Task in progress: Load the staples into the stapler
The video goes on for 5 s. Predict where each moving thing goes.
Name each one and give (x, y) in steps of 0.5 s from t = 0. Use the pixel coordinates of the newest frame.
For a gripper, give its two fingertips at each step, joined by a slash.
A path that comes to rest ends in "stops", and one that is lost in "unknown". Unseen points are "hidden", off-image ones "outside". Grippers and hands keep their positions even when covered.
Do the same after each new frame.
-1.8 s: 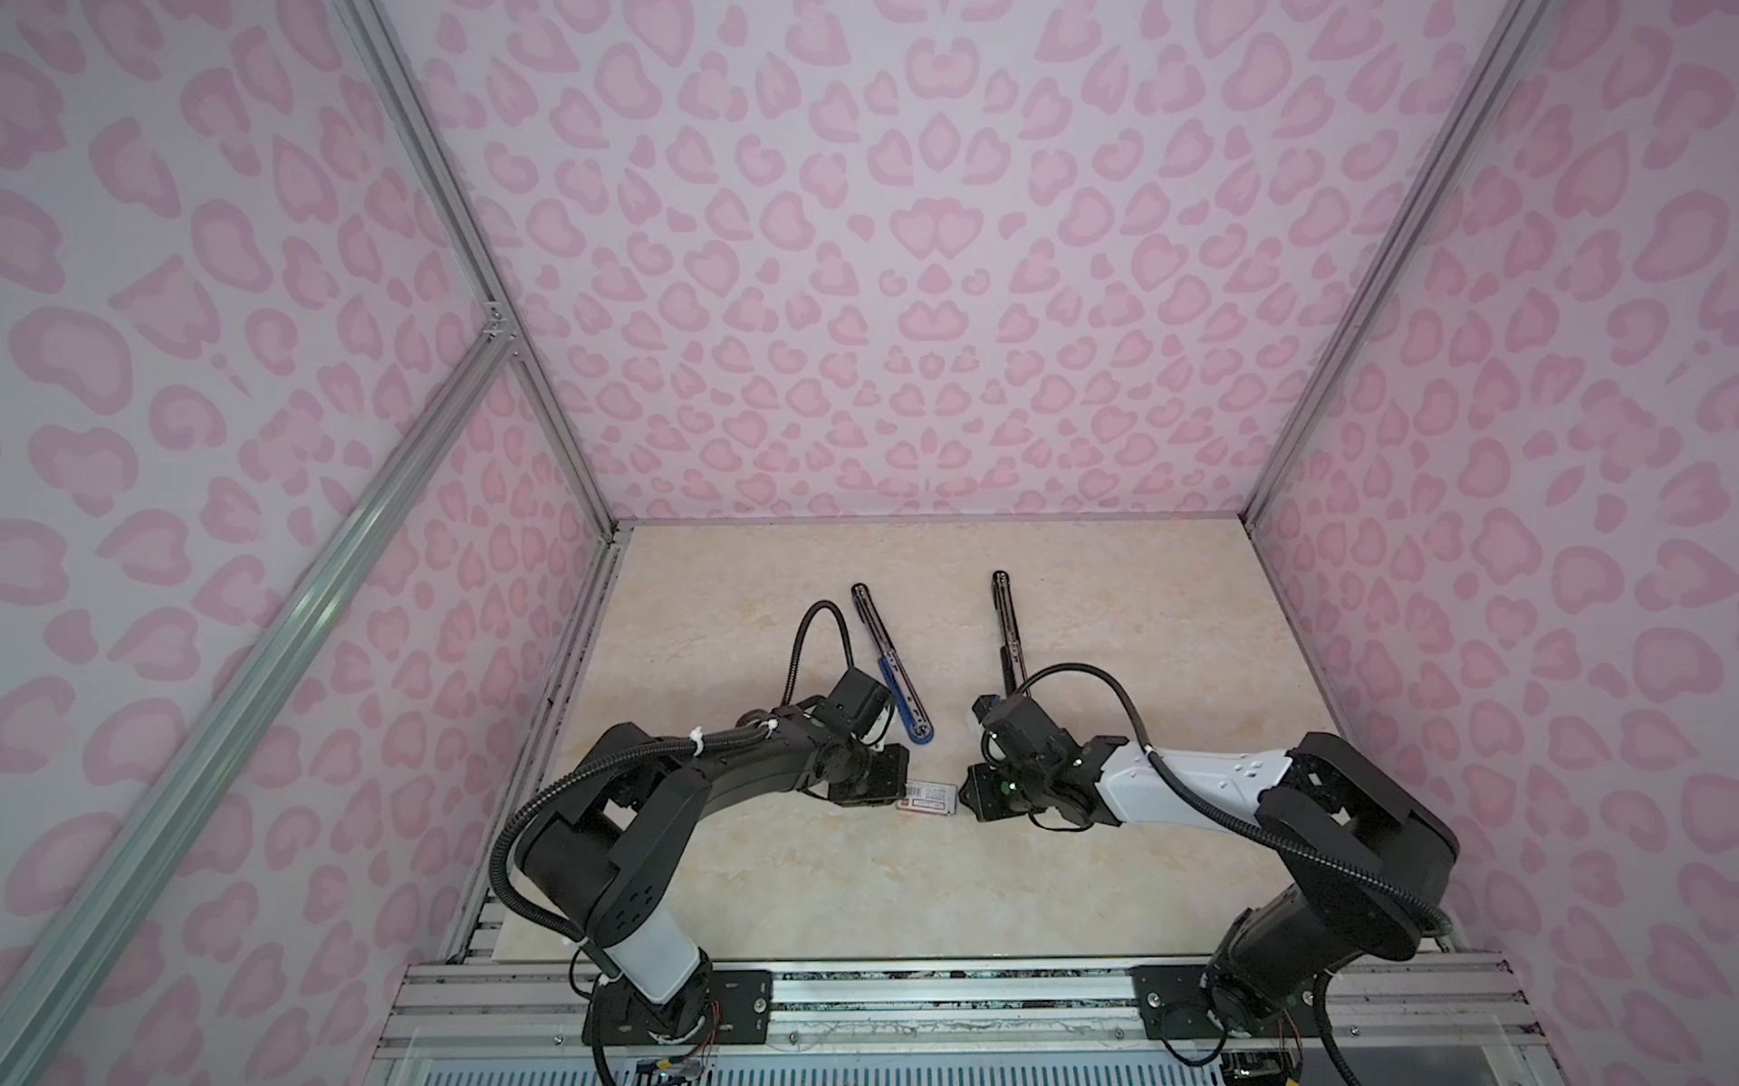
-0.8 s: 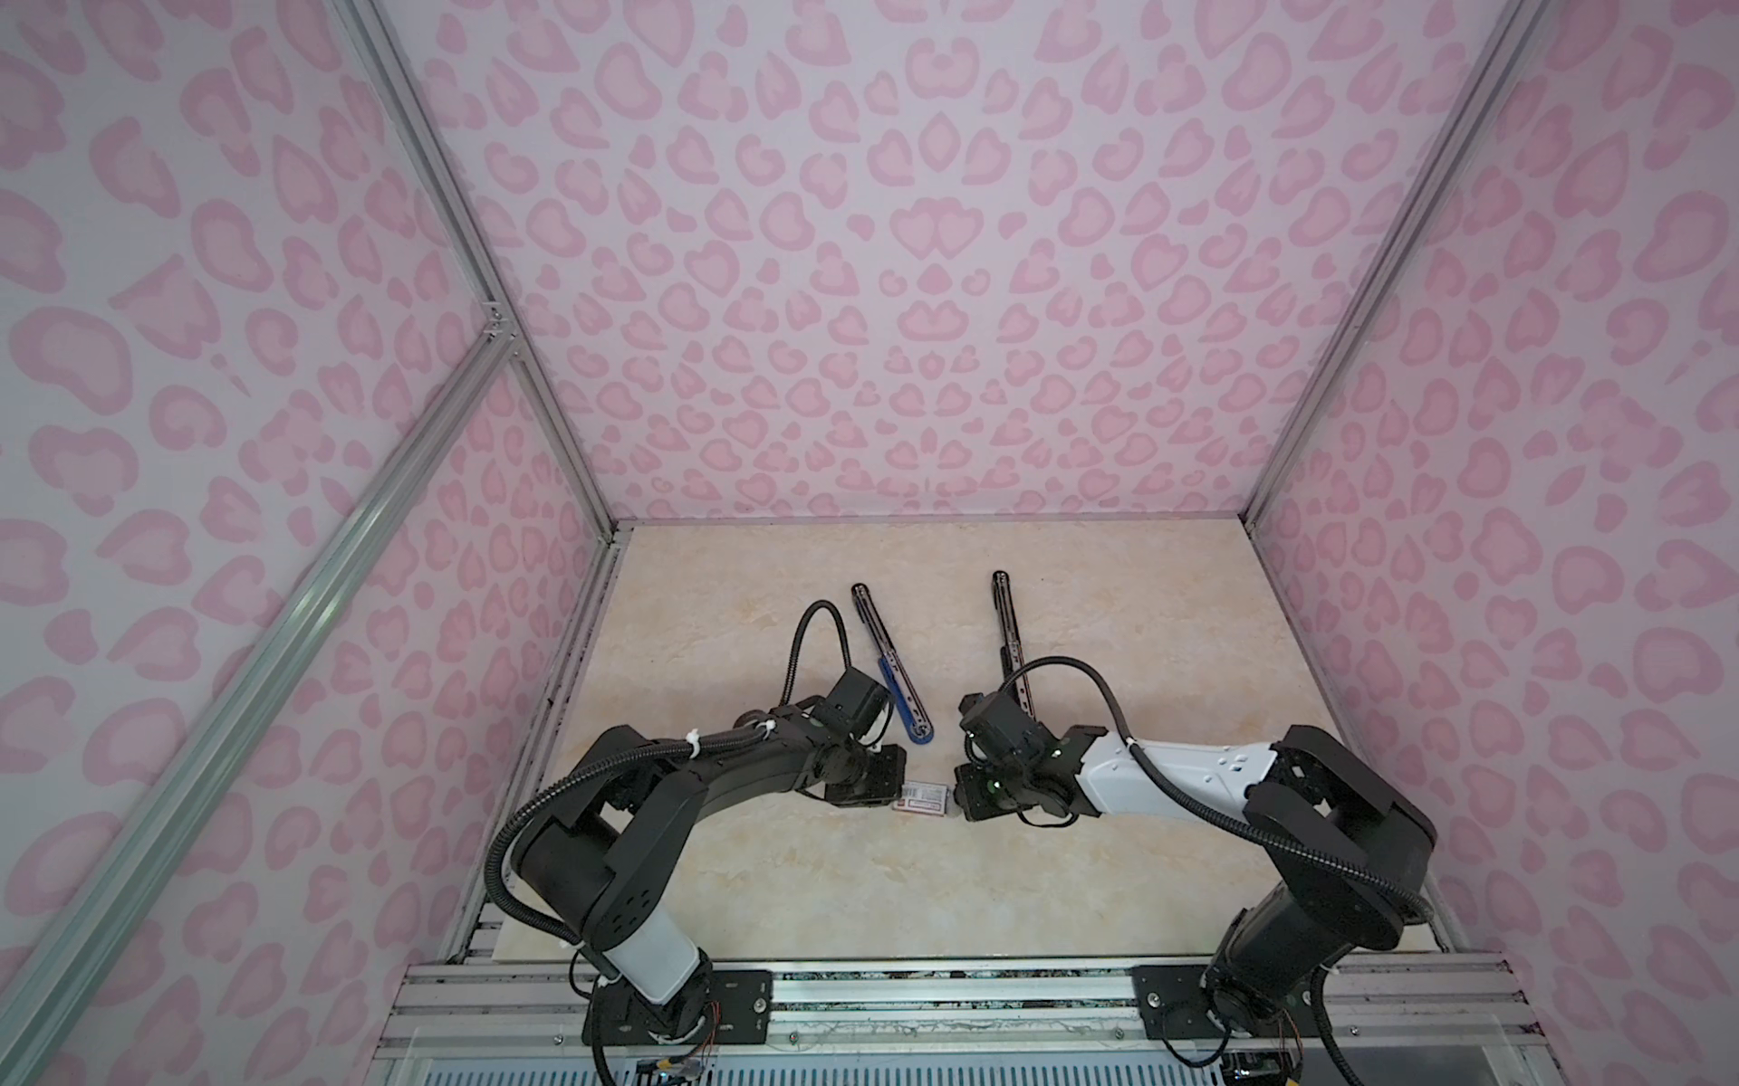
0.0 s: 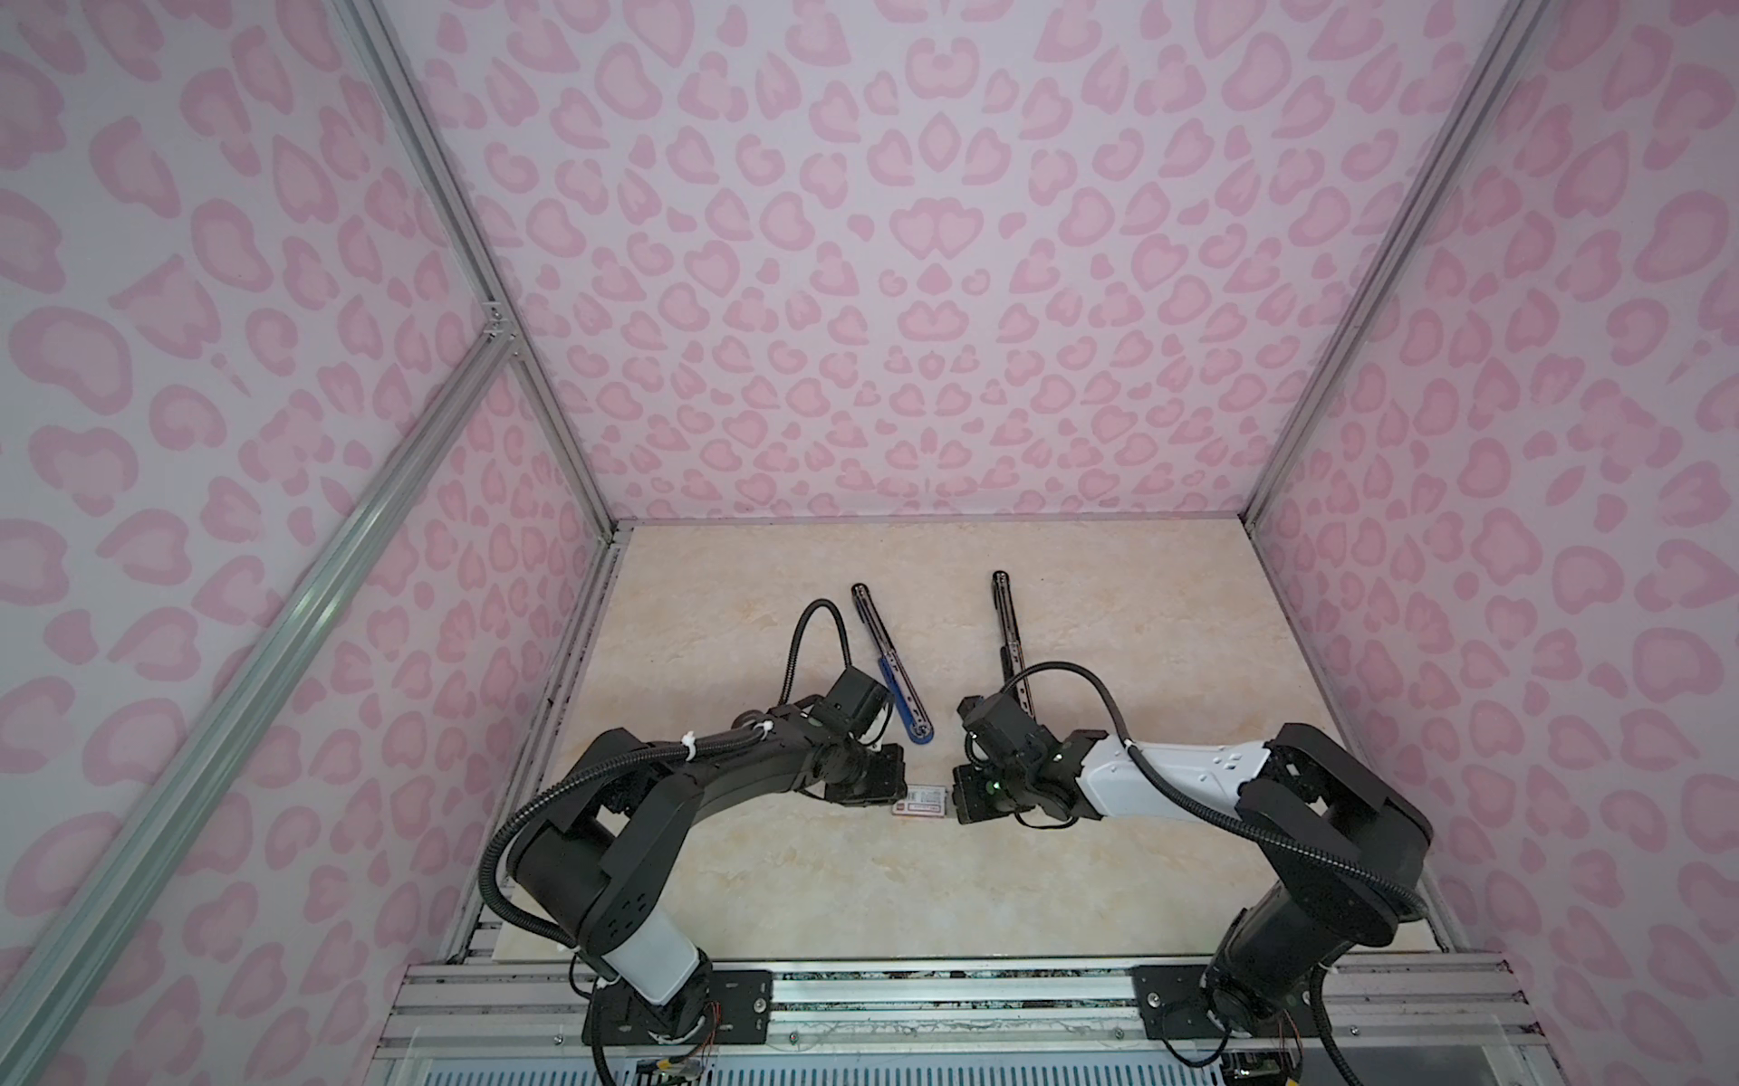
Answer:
white and red staple box sleeve: (918, 801) (921, 801) (917, 801) (914, 800) (912, 799) (907, 799) (899, 801) (888, 801) (872, 800) stops
robot's left gripper: (893, 794)/(906, 793) (897, 796)/(898, 796) (895, 798)/(896, 798) (891, 796)/(892, 796) (888, 795)/(889, 795) (883, 796)/(884, 796) (876, 796)/(877, 796) (865, 799)/(866, 798) (849, 797)/(850, 797) (818, 791)/(841, 789) (835, 772)/(861, 770)
robot's right gripper: (955, 800)/(955, 800) (957, 797)/(958, 797) (969, 795)/(970, 795) (972, 793)/(973, 793) (981, 792)/(981, 792) stops

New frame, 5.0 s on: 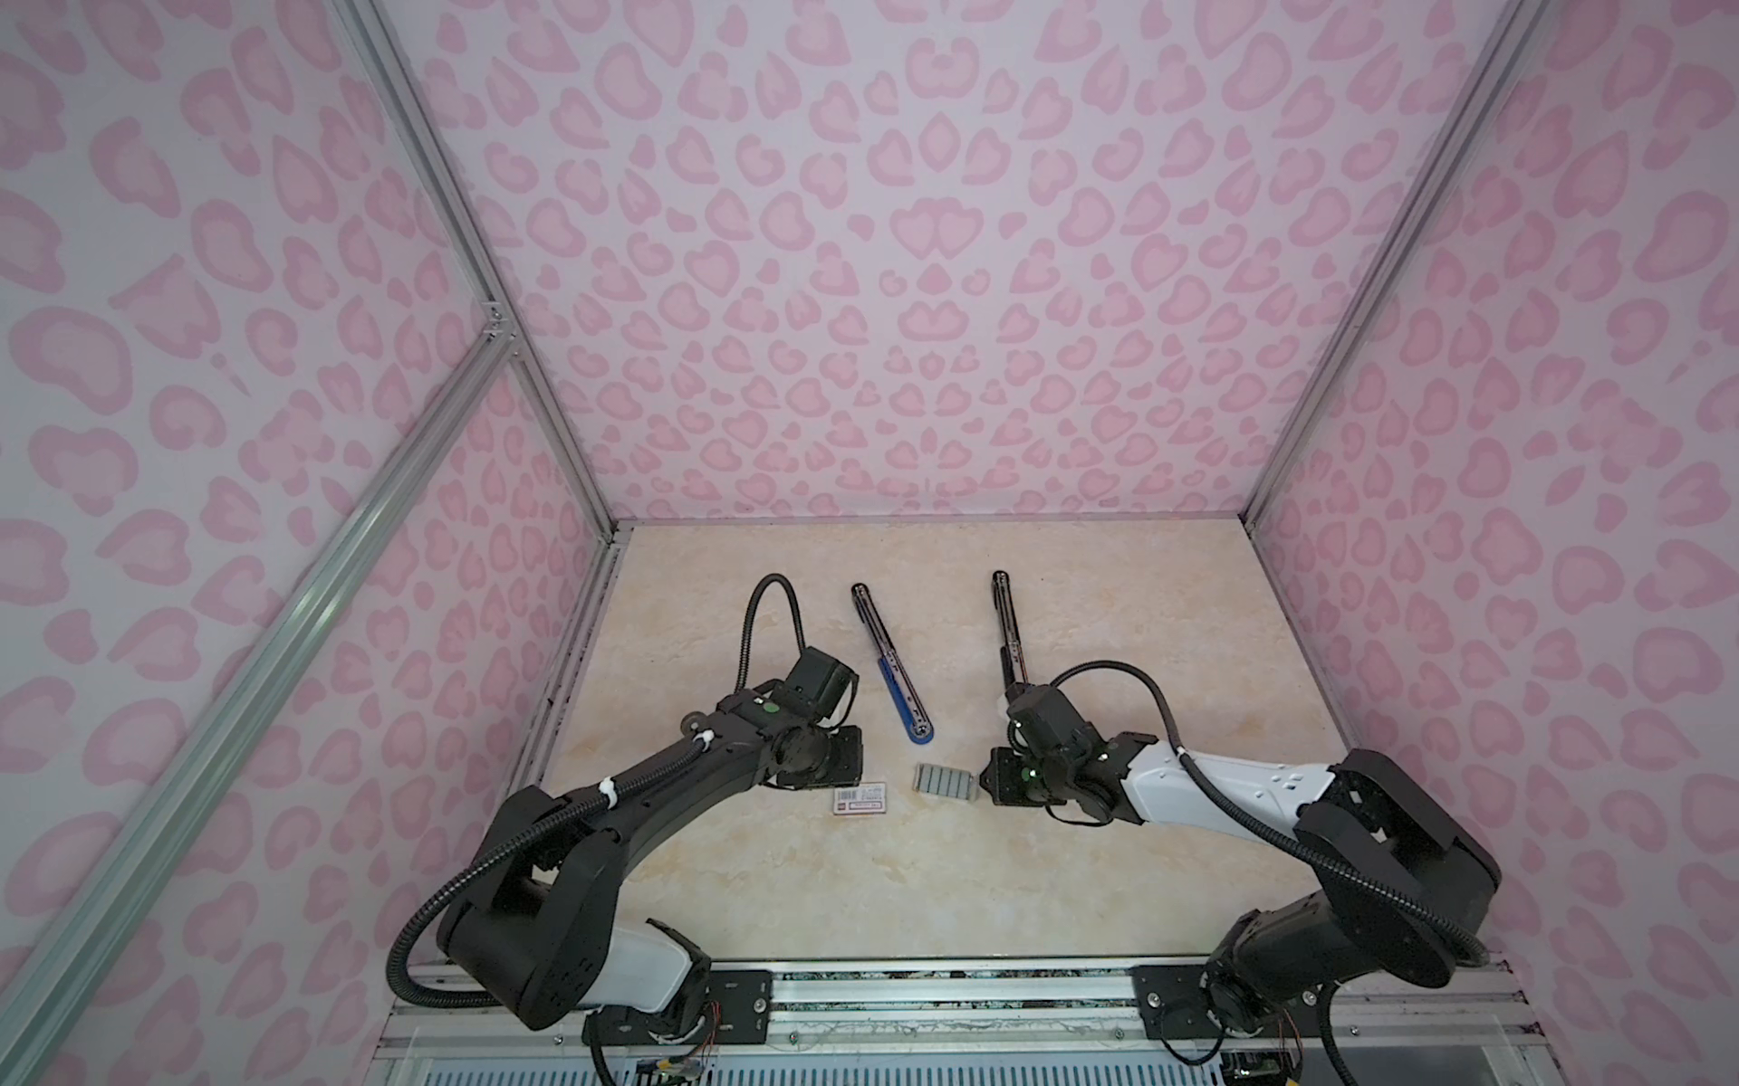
silver staple strip: (954, 782) (954, 782) (954, 782) (954, 784) (954, 785) (954, 785) (954, 785) (953, 785) (950, 781) (947, 764) (944, 747)
robot's left gripper: (835, 772)/(861, 770) (884, 769)/(909, 770) (905, 771)/(930, 773) (923, 768)/(943, 770) (959, 776)/(967, 777) (963, 792)/(972, 794) (964, 786)/(974, 788) (963, 785)/(973, 787) (964, 788)/(966, 788) (957, 787)/(958, 788) (947, 757)/(948, 757)
robot's right gripper: (981, 781)/(991, 782) (975, 786)/(994, 786) (979, 789)/(983, 789) (981, 778)/(996, 779) (1016, 790)/(1029, 792) (1023, 793)/(1035, 795) (1026, 793)/(1038, 795) (1031, 799)/(1042, 801) (1033, 802)/(1043, 804) (1031, 800)/(1041, 802) (1017, 761)/(1034, 764)

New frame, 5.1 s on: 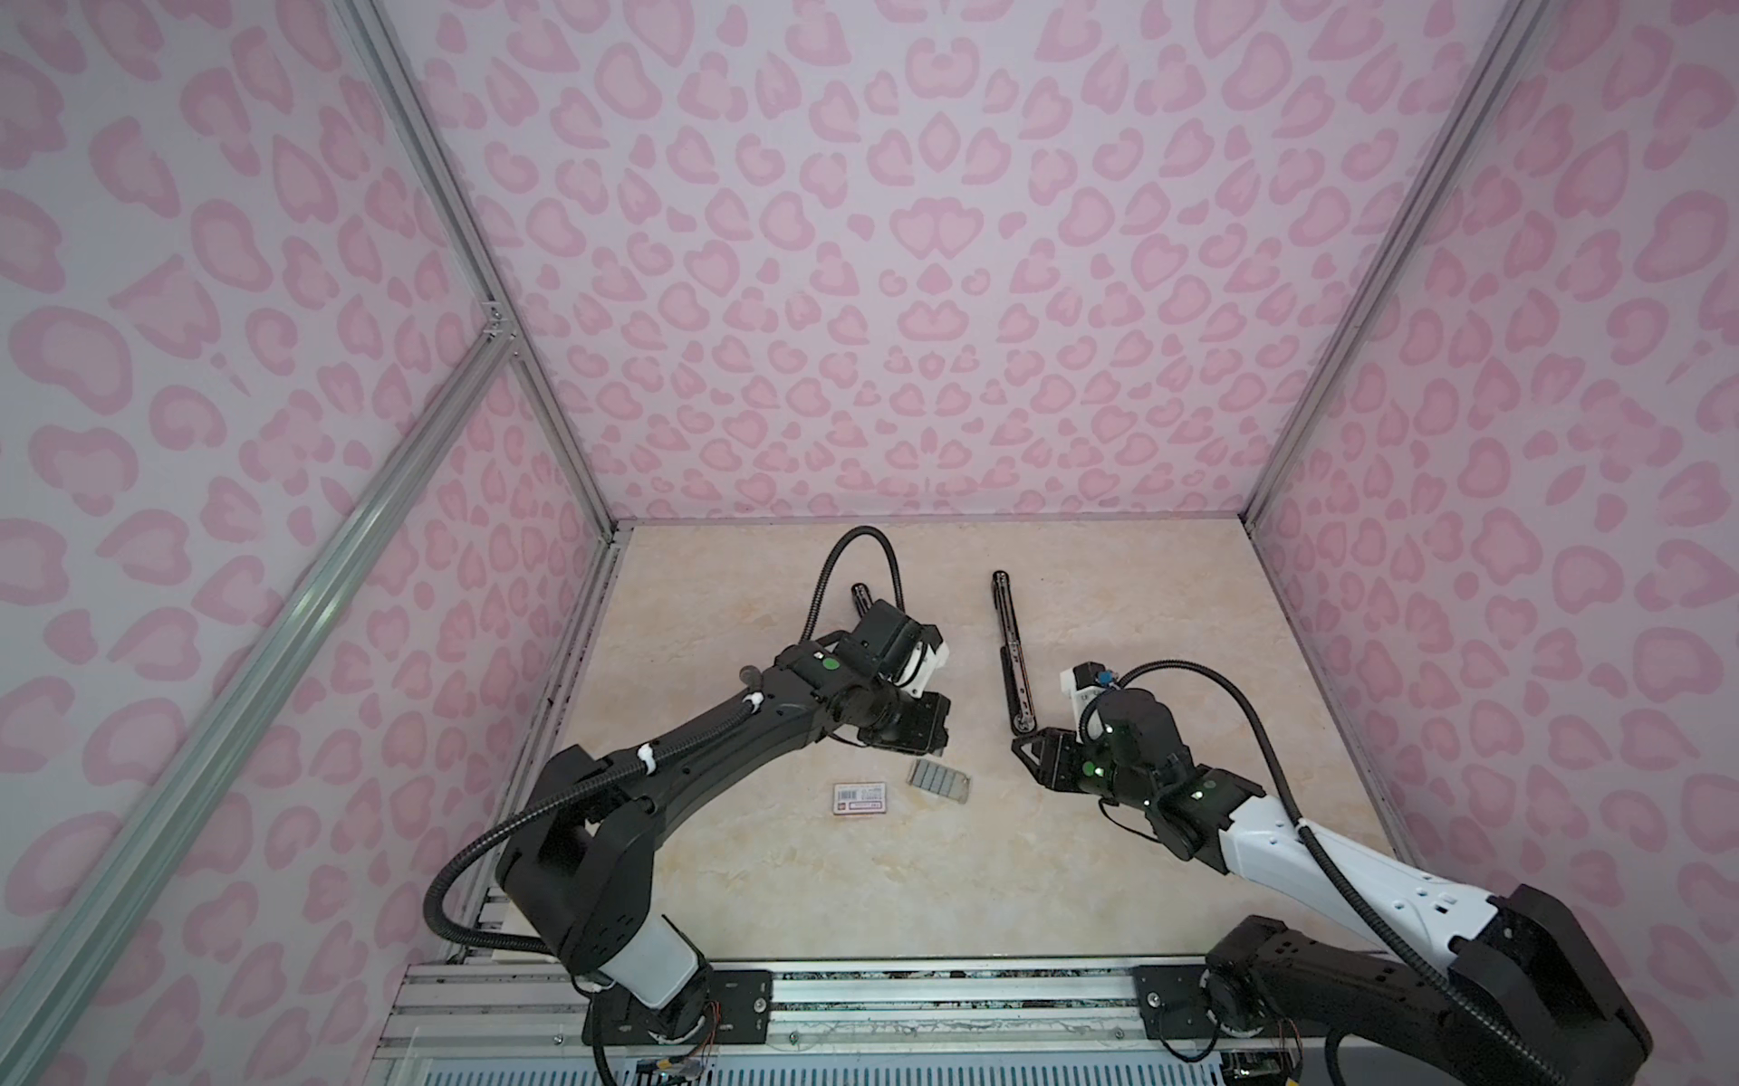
silver staple strip: (943, 744) (954, 703) (968, 697) (973, 703) (973, 706) (973, 706) (973, 706) (973, 709) (973, 709) (986, 695) (1003, 668)
robot's left gripper: (945, 742)/(946, 742) (953, 703)/(954, 703) (968, 700)/(969, 700) (973, 701)/(974, 701) (976, 702)/(976, 703) (976, 702)/(976, 703) (975, 702)/(976, 702) (975, 703)/(975, 704) (974, 702)/(976, 704) (939, 684)/(951, 690) (898, 691)/(921, 691)
robot's right gripper: (1014, 745)/(1031, 747) (1004, 684)/(1017, 682) (997, 670)/(1000, 663) (987, 679)/(984, 669) (982, 681)/(977, 674) (976, 684)/(973, 679) (977, 686)/(972, 680) (977, 684)/(974, 680) (975, 682)/(973, 680) (989, 670)/(988, 669) (1004, 663)/(1007, 663)

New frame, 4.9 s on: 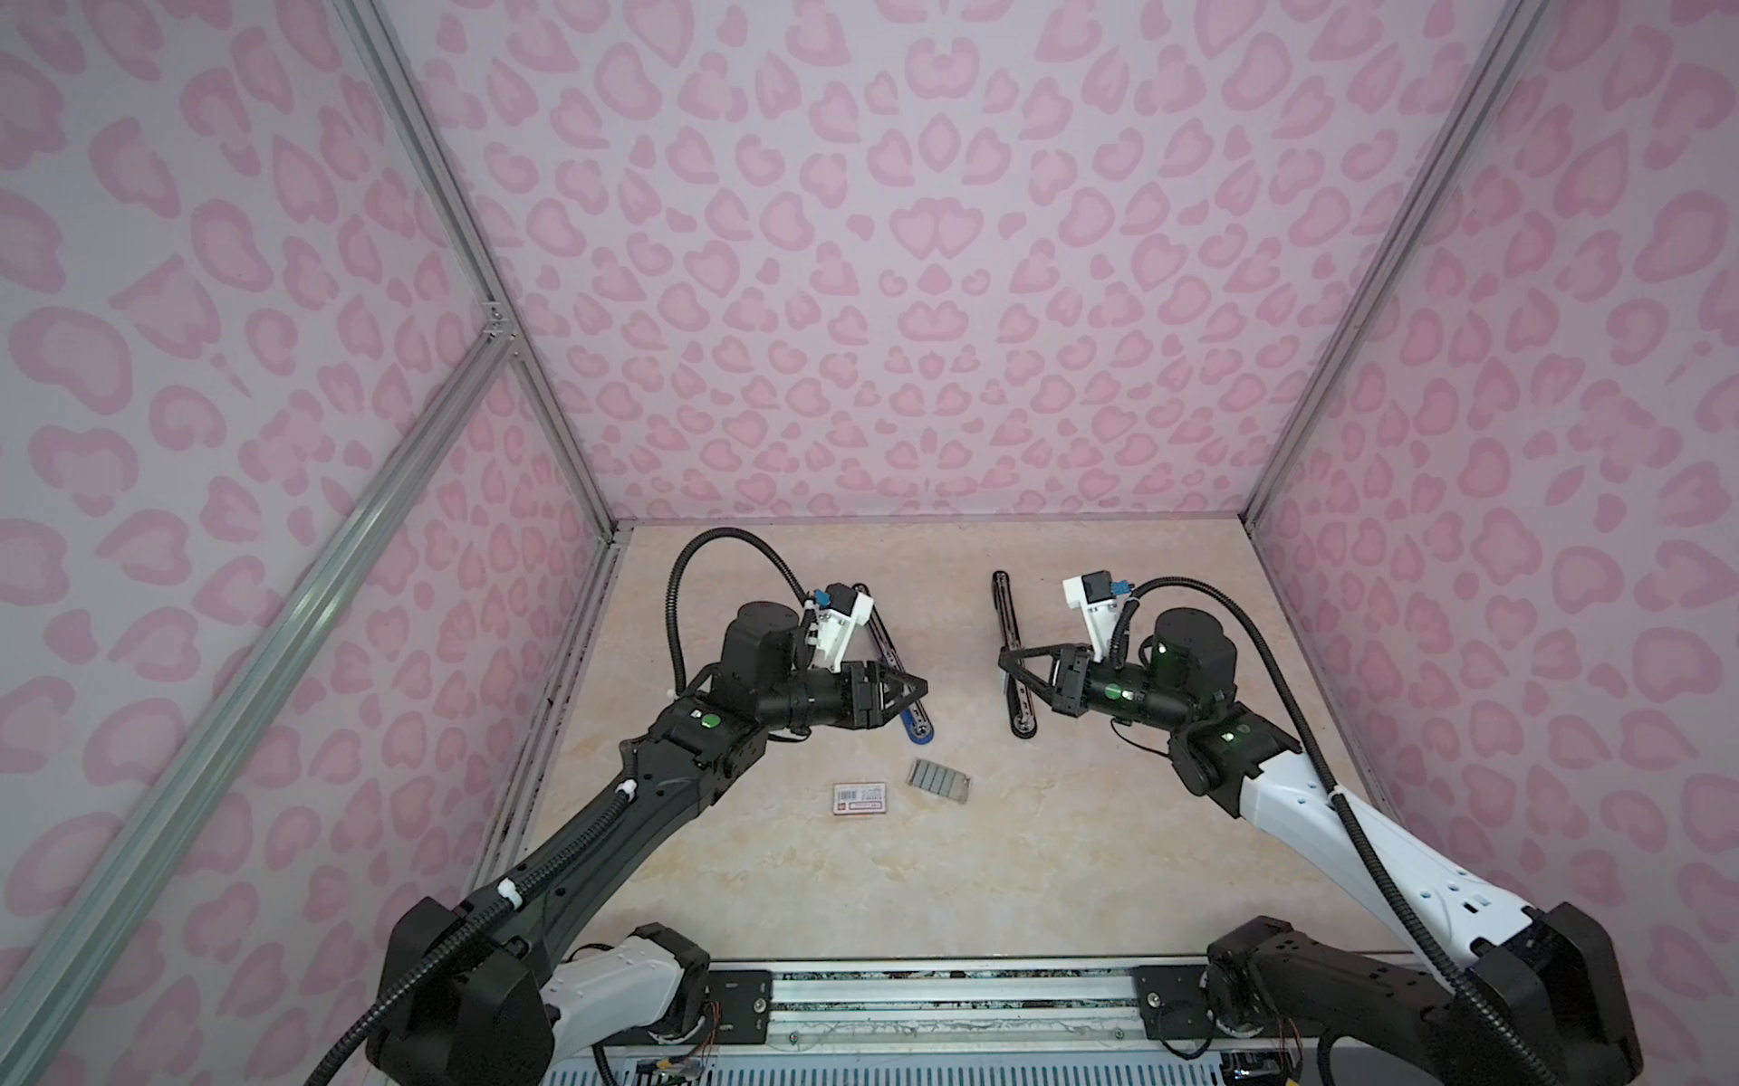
robot's left gripper: (904, 686)/(926, 687) (896, 713)/(928, 713) (914, 707)/(948, 706) (917, 706)/(953, 706) (918, 711)/(954, 709) stops
robot's right gripper: (1001, 658)/(1004, 657) (1018, 652)/(1023, 652) (1022, 630)/(1028, 630) (1020, 634)/(1025, 634) (1014, 633)/(1019, 633) (1011, 634)/(1017, 634) (1012, 635)/(1016, 635) (1013, 634)/(1018, 634) (1012, 636)/(1017, 636) (1010, 646)/(1019, 646) (1000, 629)/(1018, 628)

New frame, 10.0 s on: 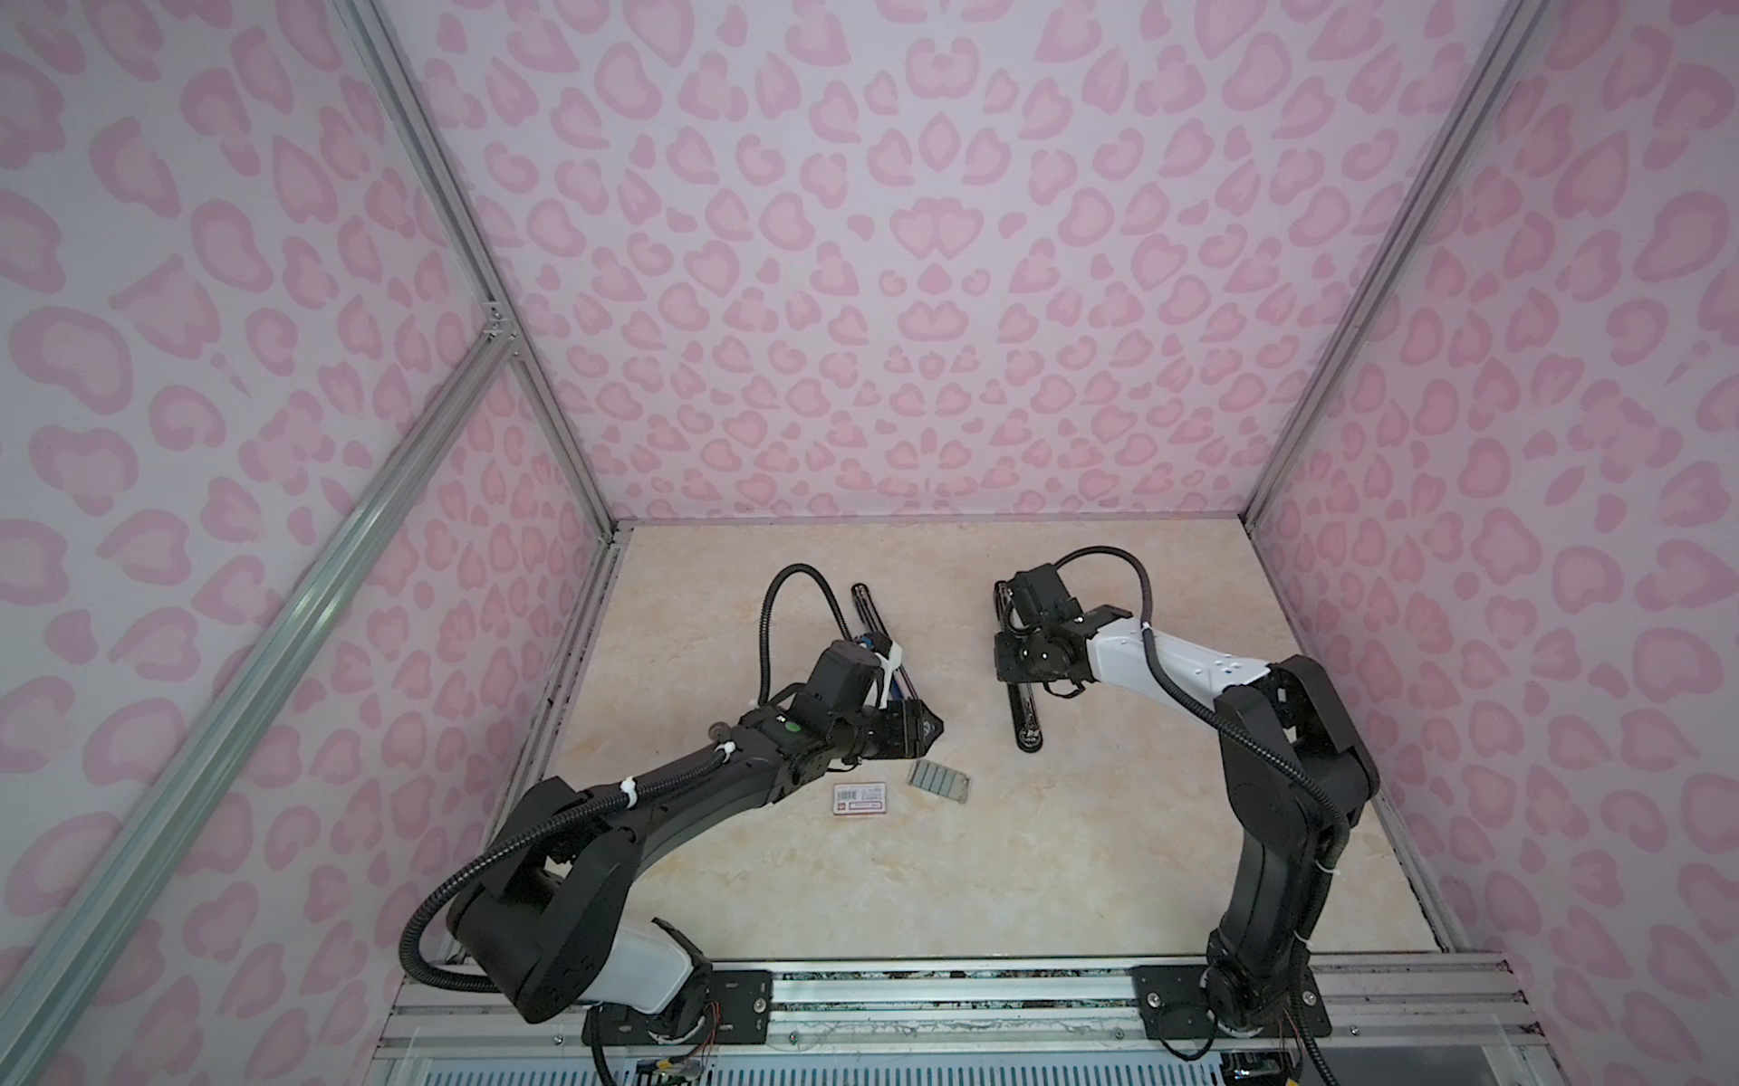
robot's left gripper: (908, 730)/(943, 728) (907, 730)/(941, 728) (907, 731)/(941, 728) (907, 730)/(942, 728) (907, 731)/(941, 729) (907, 731)/(941, 729) (905, 722)/(941, 719) (918, 687)/(956, 685) (966, 639)/(1006, 643) (1004, 639)/(1039, 649) (1026, 656)/(1047, 664)
robot's right gripper: (1003, 663)/(1019, 662) (1003, 675)/(1018, 674) (1011, 695)/(1026, 694) (1005, 680)/(1020, 679) (1010, 706)/(1024, 705) (1031, 707)/(1048, 707) (1033, 736)/(1046, 736) (981, 729)/(995, 728) (1065, 722)/(1089, 728) (1093, 727)/(1114, 738) (1100, 720)/(1120, 731)

